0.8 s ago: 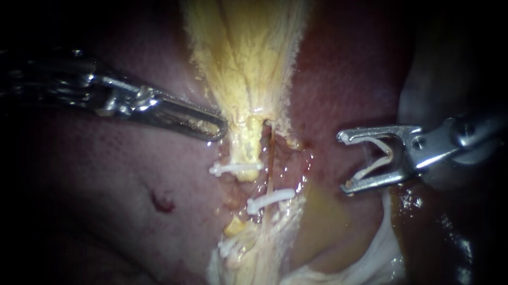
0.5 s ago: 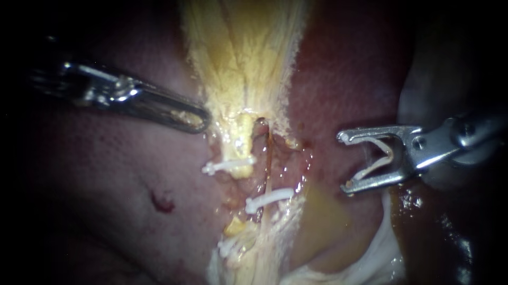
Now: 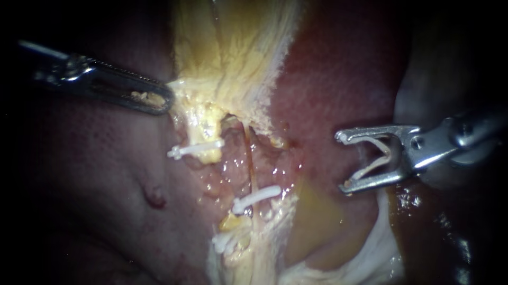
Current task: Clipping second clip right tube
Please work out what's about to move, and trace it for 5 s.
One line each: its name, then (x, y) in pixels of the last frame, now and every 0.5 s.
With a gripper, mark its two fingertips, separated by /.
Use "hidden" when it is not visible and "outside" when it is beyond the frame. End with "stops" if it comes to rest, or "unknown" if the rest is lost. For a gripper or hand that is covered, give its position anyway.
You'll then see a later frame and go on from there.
white surgical clip: (366, 161) (341, 169) (308, 175) (292, 176) (278, 177) (270, 179) (261, 185) (256, 196) (255, 204) (254, 208) (254, 210)
curved white surgical clip: (256, 198) (256, 198) (256, 198) (256, 198) (256, 198) (256, 199) (255, 200) (253, 203) (252, 208) (252, 211) (253, 212)
right gripper: (336, 136)/(340, 190) (310, 147)/(314, 198) (283, 158)/(284, 203) (268, 160)/(267, 201) (255, 162)/(252, 200) (248, 164)/(245, 203) (238, 170)/(237, 209) (231, 181)/(233, 220) (225, 190)/(233, 230) (222, 196)/(233, 233) (221, 200)/(233, 234)

